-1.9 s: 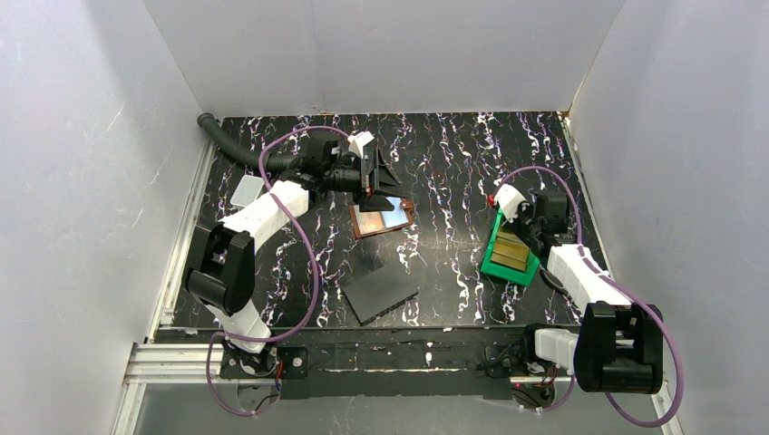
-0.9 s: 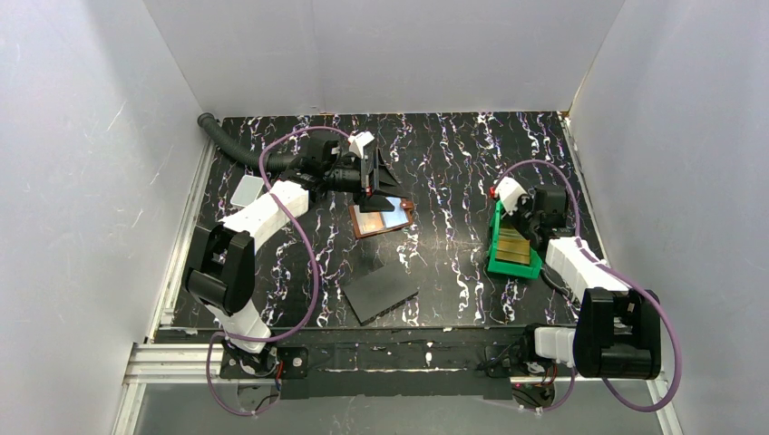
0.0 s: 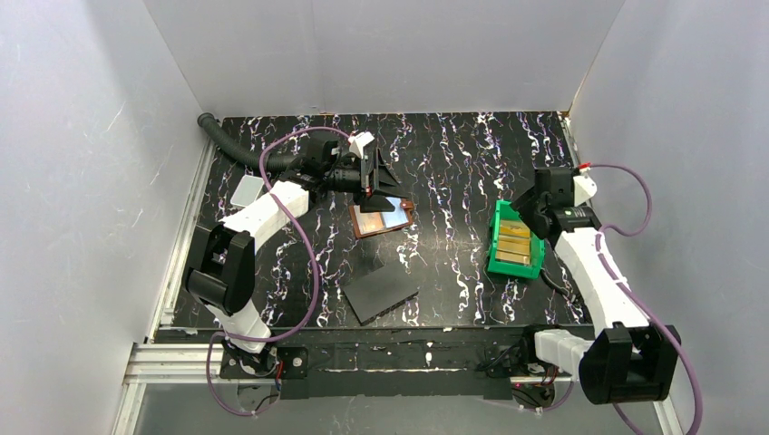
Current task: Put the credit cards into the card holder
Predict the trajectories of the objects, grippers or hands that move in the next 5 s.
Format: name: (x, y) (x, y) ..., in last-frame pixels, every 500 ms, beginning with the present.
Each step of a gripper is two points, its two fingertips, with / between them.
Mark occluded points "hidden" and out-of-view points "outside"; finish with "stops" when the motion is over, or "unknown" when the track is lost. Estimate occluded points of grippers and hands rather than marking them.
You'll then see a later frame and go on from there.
robot's right gripper: (519, 207)/(533, 223) (513, 219)/(519, 238) (521, 223)/(524, 239) (522, 223)/(526, 239) (524, 223)/(527, 237) (526, 221)/(529, 234) (527, 214)/(529, 226) (526, 216)/(529, 232) (525, 218)/(527, 232) (523, 211)/(524, 222) (524, 211)/(527, 227)

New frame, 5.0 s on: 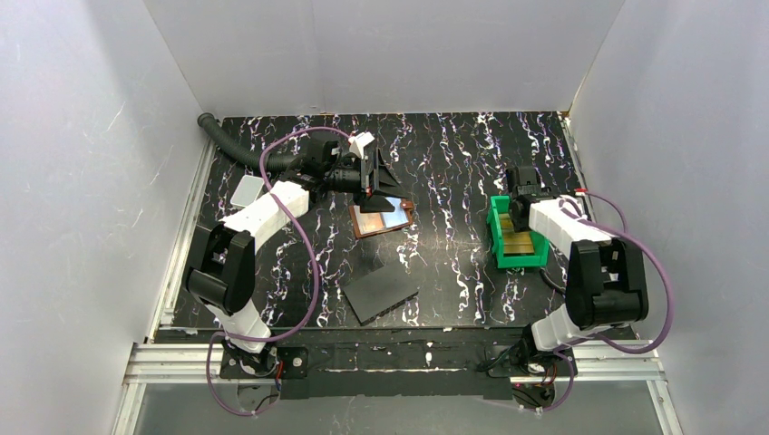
green plastic bin: (518, 232) (518, 231) (517, 229) (516, 225) (516, 223) (514, 222) (503, 220) stops
orange credit card: (517, 232) (516, 232) (516, 230) (515, 226) (515, 225) (512, 222) (501, 219) (497, 217) stops
robot's left gripper: (394, 209)/(408, 195) (399, 213)/(414, 203) (399, 213)/(414, 203) (399, 213)/(414, 203) (399, 213)/(414, 203) (398, 214)/(414, 203) (404, 223)/(423, 213) (434, 205)/(454, 205) (451, 208)/(470, 211) (443, 206)/(460, 202) (408, 190)/(423, 176)
robot's right gripper: (522, 206)/(525, 222) (519, 214)/(523, 231) (518, 210)/(522, 224) (518, 199)/(521, 211) (518, 204)/(518, 204) (513, 206)/(513, 206) (501, 204)/(501, 204) (507, 193)/(507, 193) (506, 202)/(506, 202) (516, 183)/(516, 183) (508, 177)/(508, 177)

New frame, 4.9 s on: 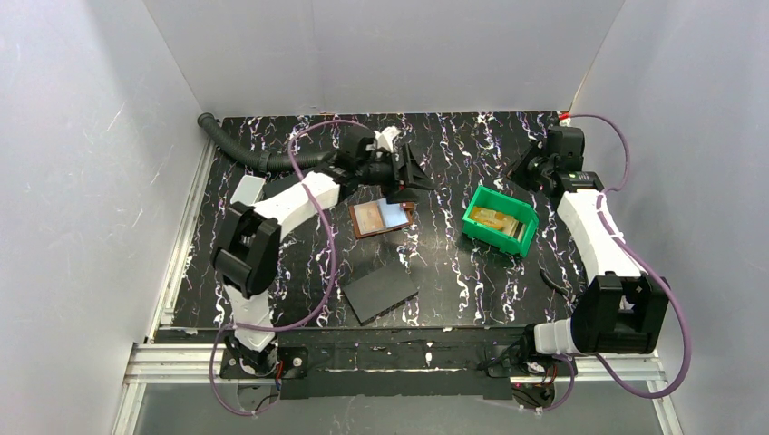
green plastic bin: (500, 221) (500, 221) (500, 221) (481, 256) (479, 261) stops
orange credit card: (493, 220) (493, 220) (493, 220) (478, 256) (476, 257) (476, 257) (476, 257) (476, 257) (473, 256) stops
robot's left gripper: (420, 198)/(436, 188) (414, 197)/(429, 183) (431, 219)/(449, 207) (424, 225)/(444, 215) (431, 237)/(452, 228) (436, 245)/(454, 238) (443, 257)/(456, 253) stops
robot's right gripper: (503, 173)/(503, 173) (511, 197)/(512, 198) (499, 234)/(514, 242) (469, 235)/(487, 246) (468, 239)/(489, 250) (476, 249)/(490, 253) (473, 254)/(486, 258) (468, 252)/(480, 257) (469, 248)/(478, 254) (468, 251)/(473, 255) (466, 247)/(469, 250)

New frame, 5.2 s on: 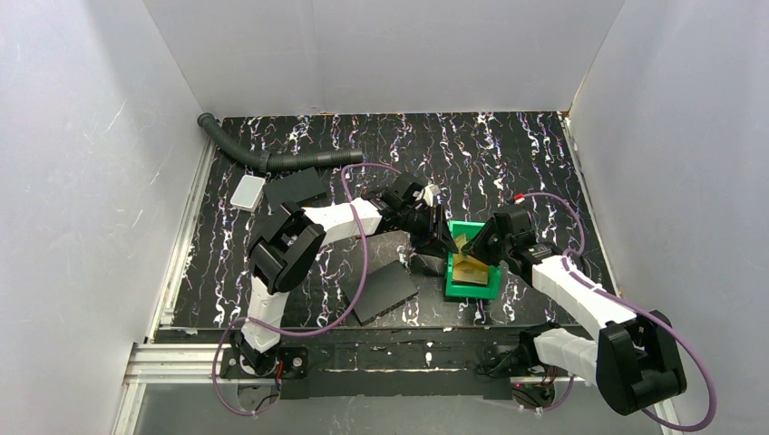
orange credit card: (467, 252) (473, 244) (450, 198) (411, 166) (398, 156) (394, 161) (386, 183) (377, 204) (373, 216) stops
robot's left gripper: (447, 256)/(457, 252) (436, 248)/(453, 242) (396, 202)/(408, 187) (387, 180)/(389, 163) (393, 160)/(393, 153) (386, 167)/(387, 166) (370, 200)/(371, 200) (372, 214)/(372, 214) stops
robot's right gripper: (464, 248)/(466, 249) (478, 239)/(478, 239) (455, 197)/(455, 197) (415, 164)/(415, 164) (409, 157)/(409, 157) (405, 163)/(413, 171) (407, 198)/(427, 201) (401, 208)/(417, 211) (402, 208)/(410, 209) stops

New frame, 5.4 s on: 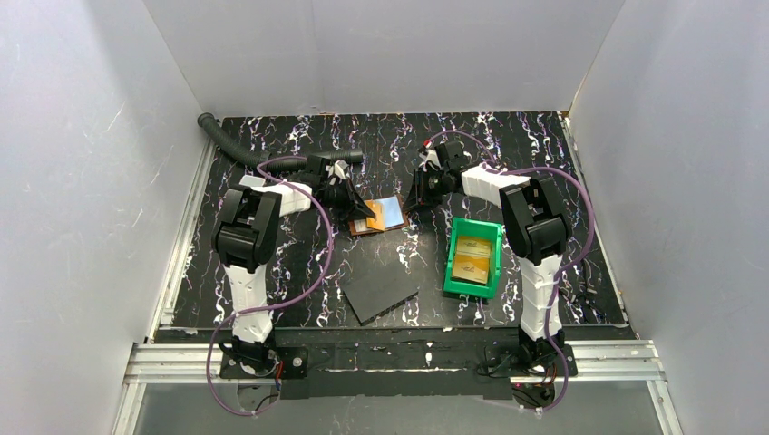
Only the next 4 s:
robot's left gripper: (373, 215)/(373, 215) (372, 211)/(372, 210) (372, 212)/(374, 211) (369, 215)/(380, 206) (366, 216)/(389, 201) (359, 221)/(385, 208) stops

